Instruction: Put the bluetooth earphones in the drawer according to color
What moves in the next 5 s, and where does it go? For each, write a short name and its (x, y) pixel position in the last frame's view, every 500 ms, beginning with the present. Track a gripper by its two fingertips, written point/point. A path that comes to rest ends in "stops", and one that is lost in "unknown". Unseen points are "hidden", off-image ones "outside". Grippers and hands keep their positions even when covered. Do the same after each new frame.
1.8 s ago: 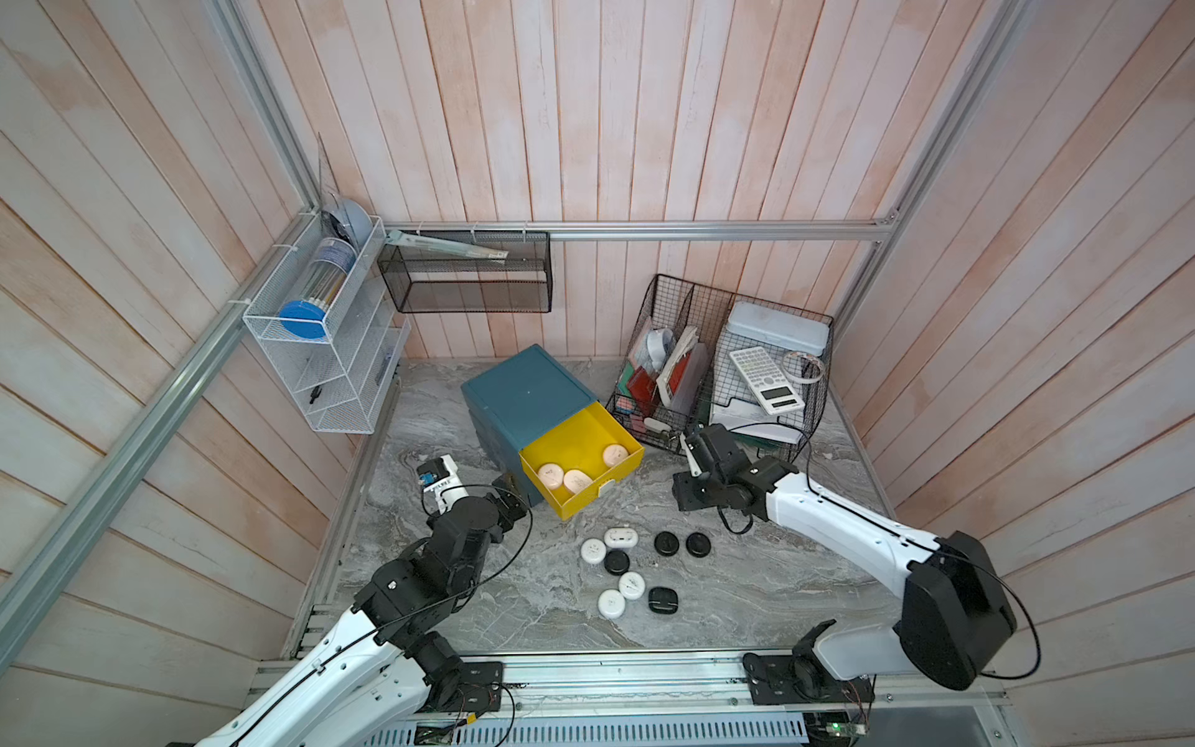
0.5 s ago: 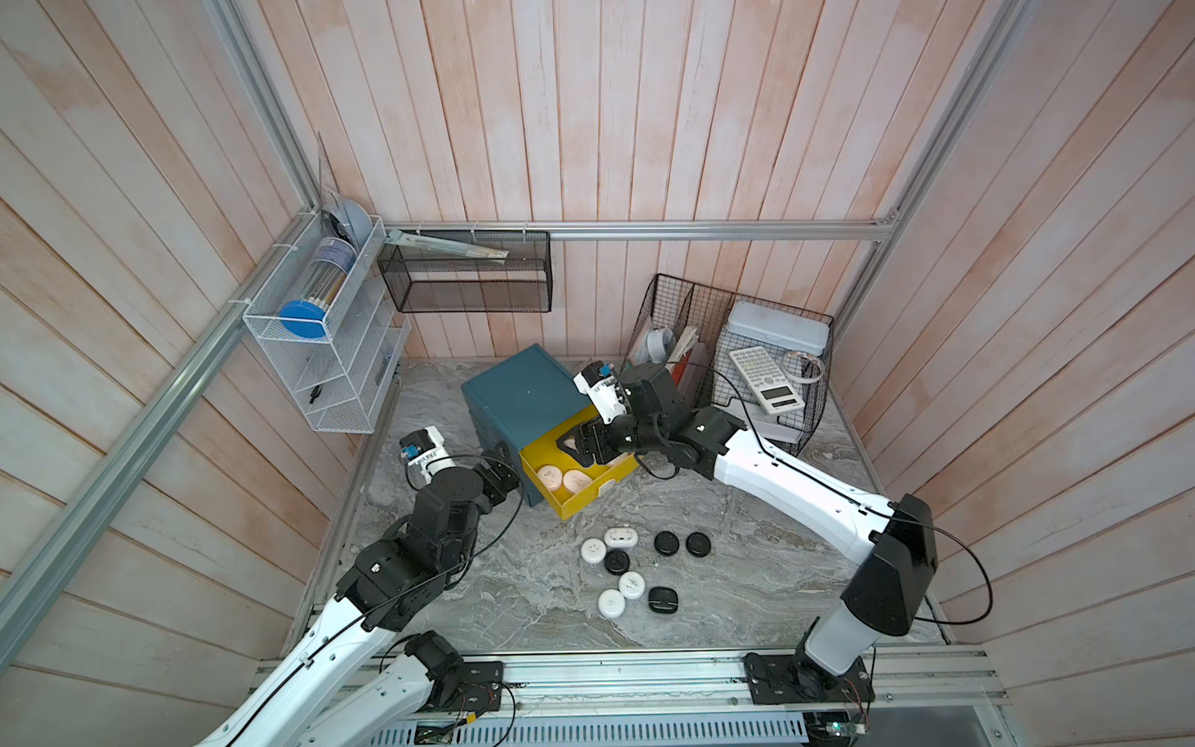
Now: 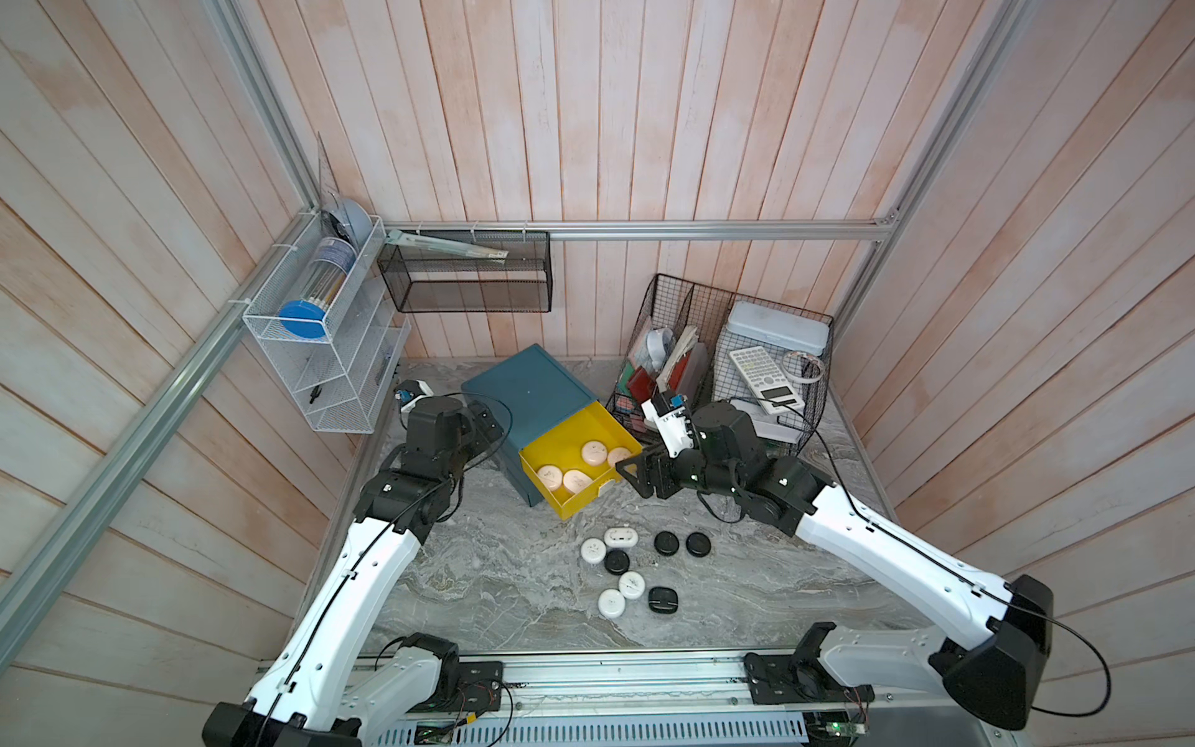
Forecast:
yellow drawer: (581, 459) (581, 459) (573, 452) (562, 441) (555, 433) stops
pink earphone case: (594, 452) (594, 452) (584, 442) (570, 426) hidden hidden hidden hidden hidden hidden hidden
robot's left gripper: (443, 438)/(487, 409) (462, 433)/(503, 407) (470, 434)/(507, 410) (475, 432)/(511, 409) (484, 429)/(519, 407) stops
robot's right gripper: (616, 467)/(643, 453) (616, 482)/(633, 475) (603, 460)/(611, 458) (584, 435)/(591, 433) (567, 430)/(575, 429) (572, 441)/(585, 441) (567, 449)/(581, 454) (558, 449)/(569, 455) stops

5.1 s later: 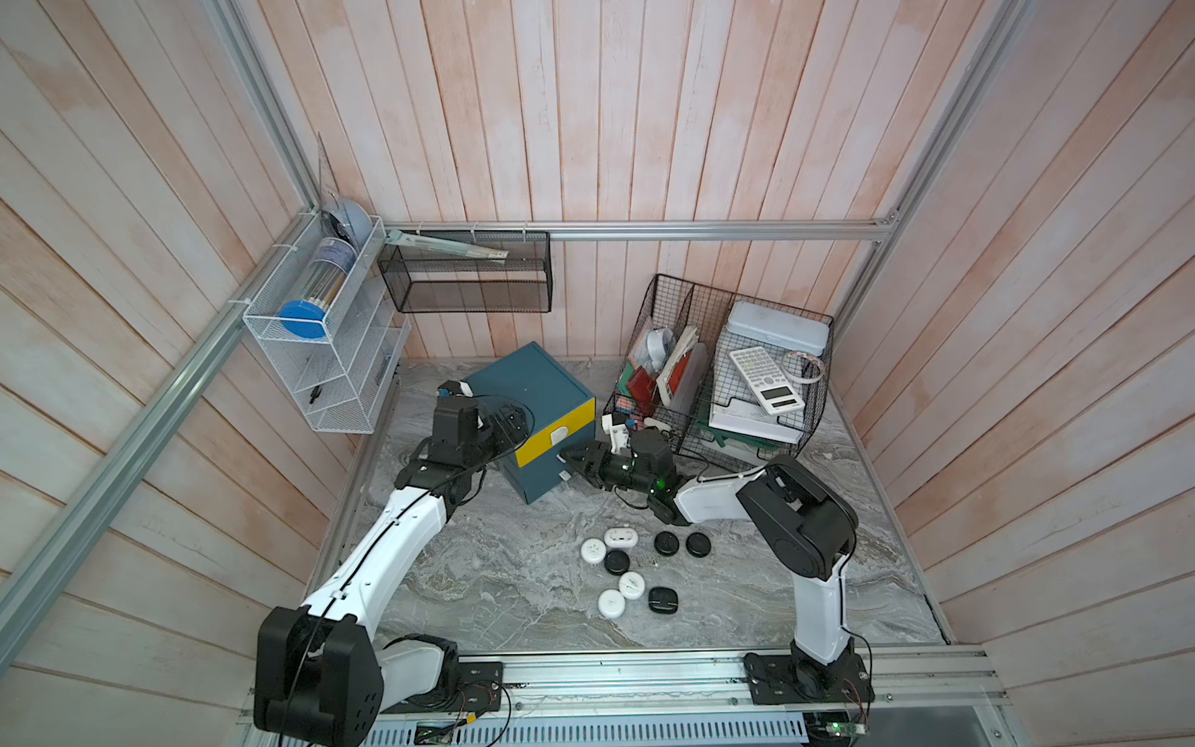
teal drawer: (556, 459) (562, 463) (568, 466) (574, 470) stops
robot's left gripper: (485, 436)/(523, 413) (486, 436)/(524, 414) (477, 438)/(514, 414) (467, 439)/(504, 414) (459, 448)/(497, 421) (447, 485)/(485, 457) (471, 527)/(506, 499) stops
robot's right gripper: (560, 453)/(567, 462) (559, 454)/(561, 458) (574, 469)/(575, 470) (594, 492)/(595, 493) (602, 498)/(607, 500) (612, 499)/(630, 502) (619, 553)/(644, 546) (616, 587)/(642, 573) (608, 591)/(636, 572) (615, 595)/(638, 579) (621, 590)/(644, 576)

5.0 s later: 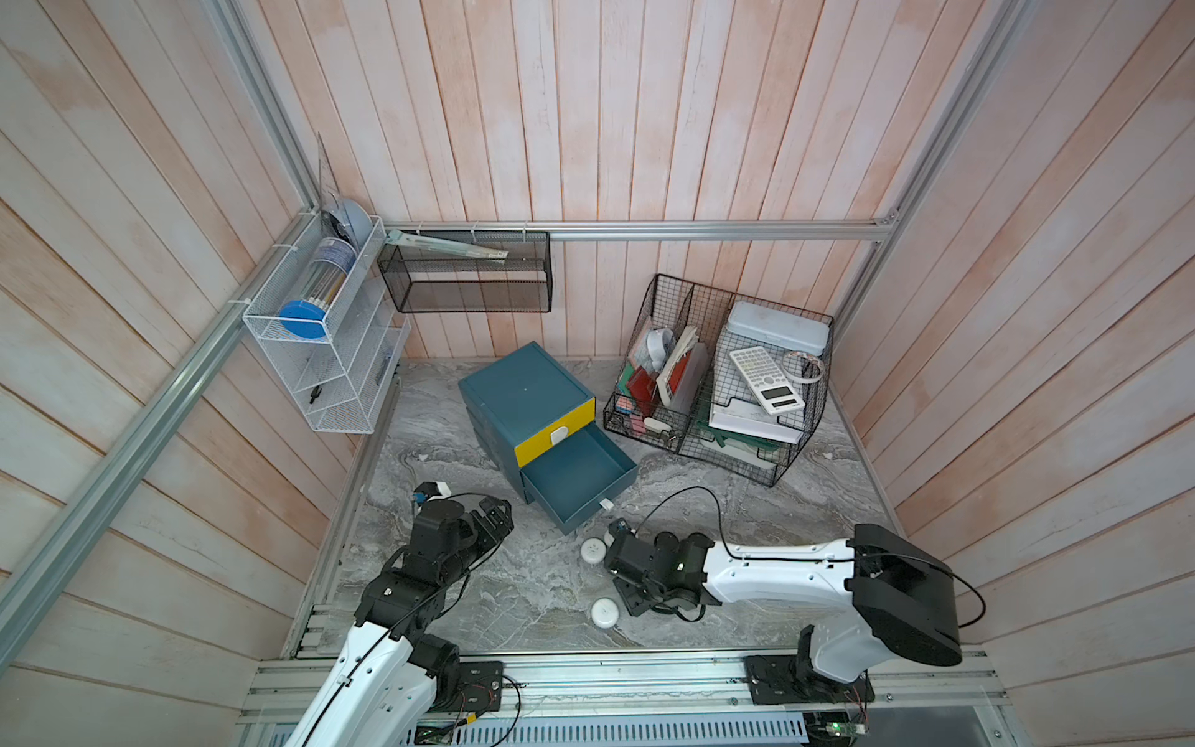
round white earphone case: (605, 613) (605, 613) (605, 613) hidden hidden hidden hidden hidden hidden (555, 497) (555, 497)
robot's left gripper: (473, 534)/(508, 505) (478, 534)/(515, 507) (528, 562)/(572, 549) (564, 590)/(614, 590) (582, 600)/(631, 606) (583, 607)/(620, 614) (585, 600)/(612, 606) (575, 539)/(604, 540) (537, 477)/(566, 475) (529, 468)/(572, 465) (510, 463)/(563, 453)
robot's right gripper: (621, 590)/(644, 576) (614, 491)/(638, 485) (596, 449)/(619, 444) (594, 452)/(627, 442) (637, 471)/(680, 465) (654, 479)/(696, 476) (655, 489)/(696, 486) (648, 514)/(686, 508) (635, 532)/(673, 518) (630, 536)/(667, 517) (621, 539)/(653, 517)

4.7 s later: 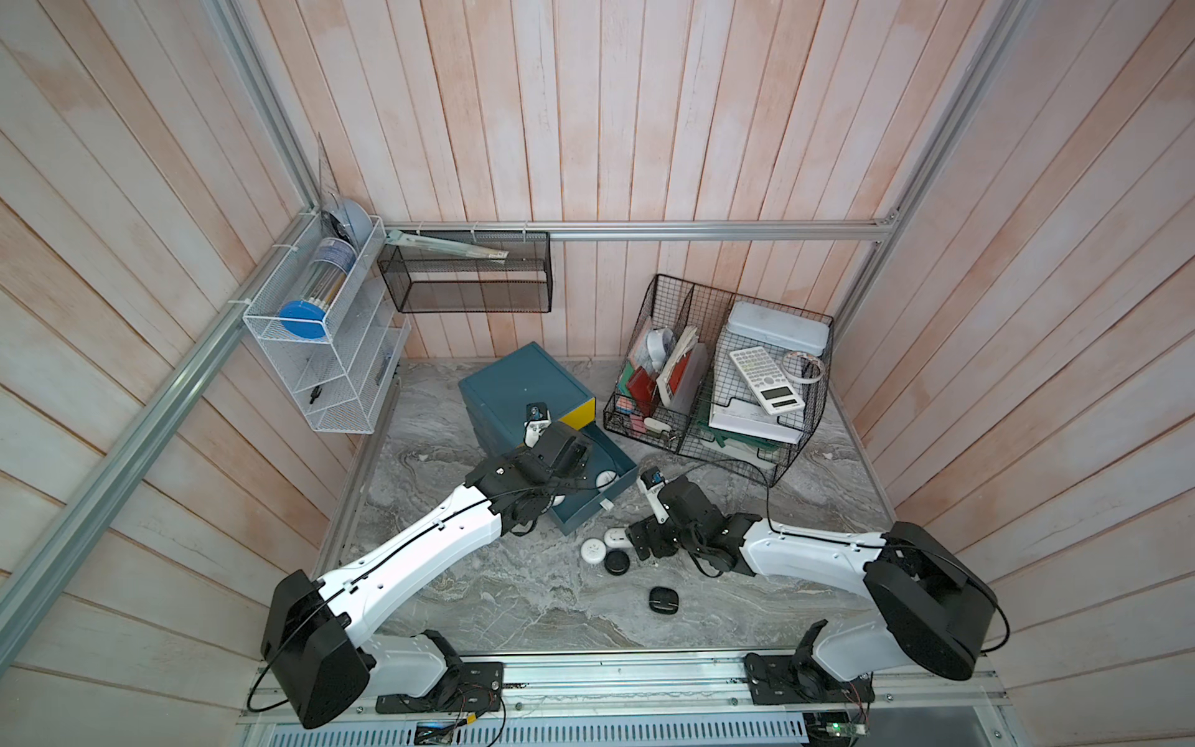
oval white earphone case: (620, 538) (620, 538) (615, 540) (611, 542) (611, 541) (613, 538) (627, 527) (641, 516) (621, 468) (594, 449) (581, 476)
round black earphone case: (616, 562) (615, 569) (608, 580) stops
robot's left gripper: (524, 466)/(576, 461) (495, 475)/(547, 461) (478, 484)/(529, 467) (474, 489)/(524, 471) (471, 492)/(521, 472) (472, 492)/(521, 472) (472, 491)/(521, 472) (467, 503)/(515, 481) (481, 524)/(525, 503) (488, 529)/(530, 507) (492, 538)/(532, 517)
robot's right gripper: (626, 533)/(663, 513) (618, 544)/(647, 522) (611, 560)/(635, 537) (610, 563)/(638, 537) (605, 559)/(631, 534) (612, 555)/(627, 540) (626, 560)/(641, 546) (637, 533)/(654, 521) (613, 480)/(631, 471) (593, 453)/(612, 445) (602, 450)/(628, 441)

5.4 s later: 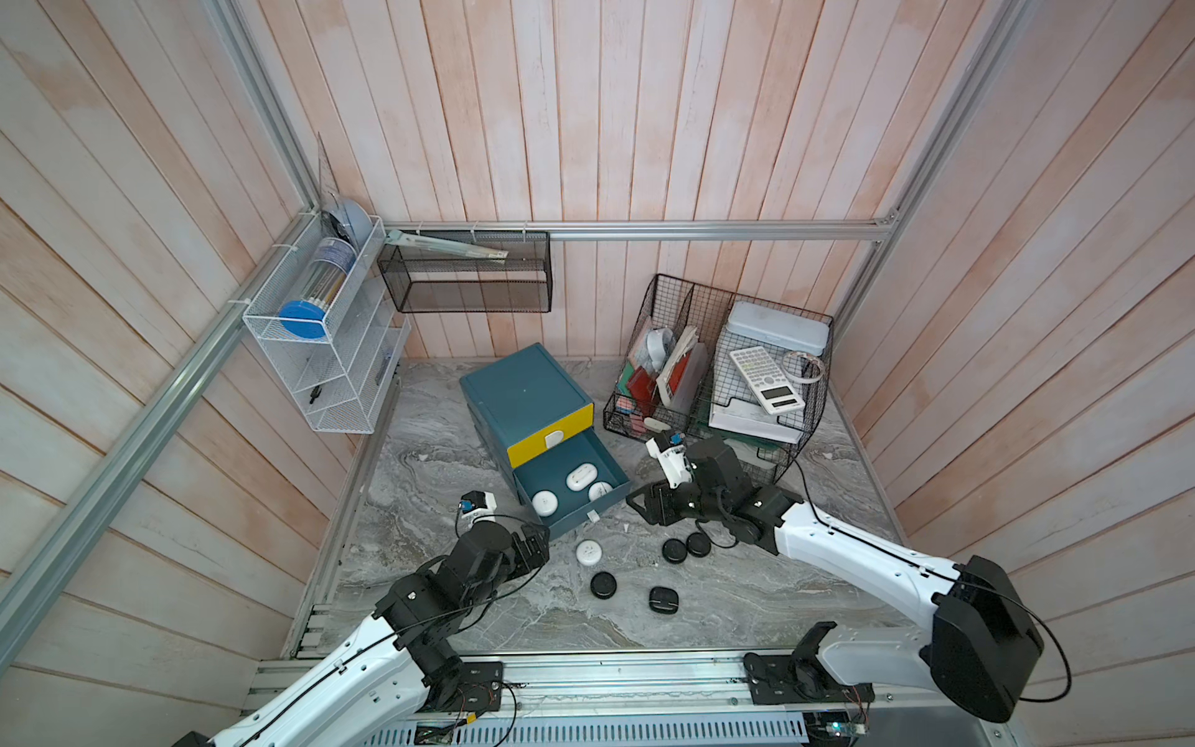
round white earphone case: (588, 553) (588, 553) (588, 553) (588, 553) (590, 553) (591, 553) (592, 548) (582, 504) hidden hidden (553, 480)
robot's left gripper: (505, 546)/(547, 530) (514, 547)/(557, 532) (520, 540)/(563, 525) (496, 528)/(536, 506) (489, 527)/(527, 503) (487, 529)/(525, 505) (485, 530)/(523, 506) (475, 529)/(514, 504) (472, 527)/(511, 501) (471, 508)/(513, 483) (452, 443)/(497, 415)
robot's right gripper: (627, 499)/(646, 492) (614, 509)/(626, 507) (616, 487)/(628, 486) (600, 548)/(619, 534) (586, 568)/(612, 540) (576, 561)/(597, 538) (583, 559)/(600, 540) (570, 521)/(589, 502) (545, 469)/(565, 455) (542, 473)/(567, 456) (595, 492)/(619, 480)

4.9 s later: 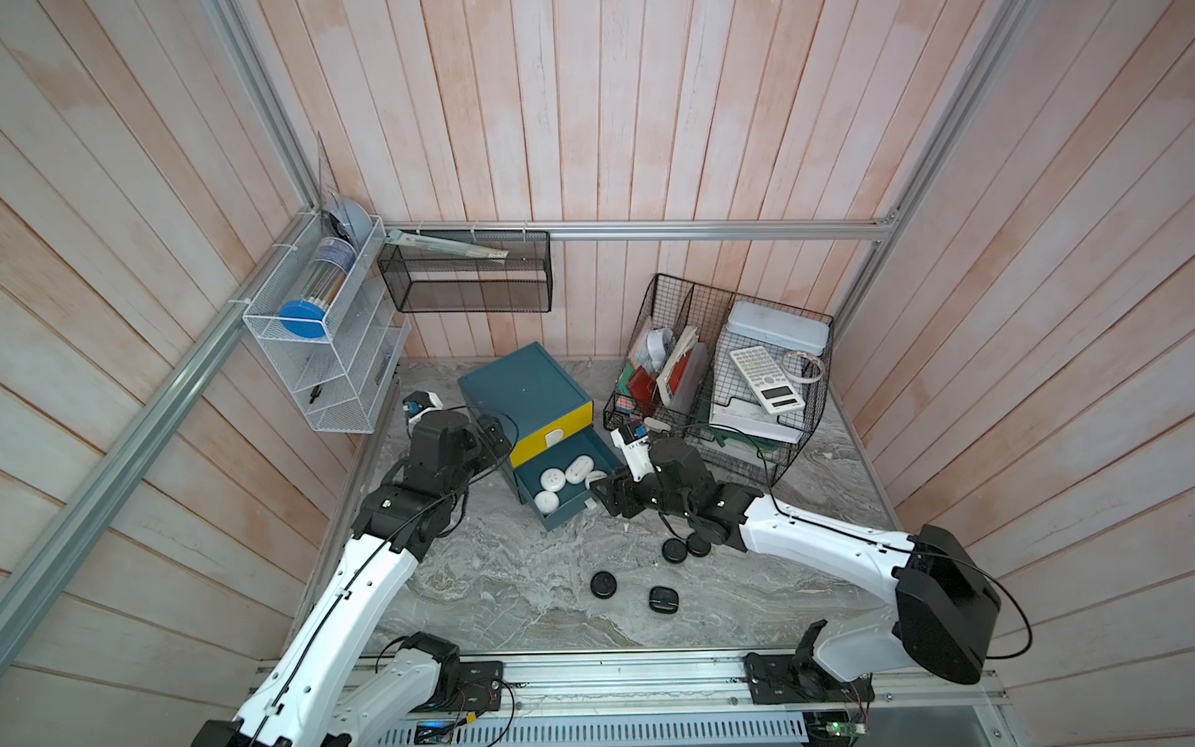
teal drawer: (570, 474) (570, 474) (564, 463) (555, 456) stops
robot's left gripper: (454, 450)/(498, 423) (458, 428)/(501, 403) (471, 422)/(512, 398) (475, 421)/(515, 399) (475, 427)/(516, 405) (465, 430)/(504, 407) stops
robot's right gripper: (590, 486)/(614, 473) (611, 493)/(626, 488) (599, 468)/(607, 467) (572, 444)/(580, 445) (580, 454)/(589, 459) (576, 468)/(585, 476) (563, 467)/(570, 476) (554, 467)/(562, 476) (555, 471)/(558, 476) (562, 478)/(563, 479) (586, 503)/(588, 504)

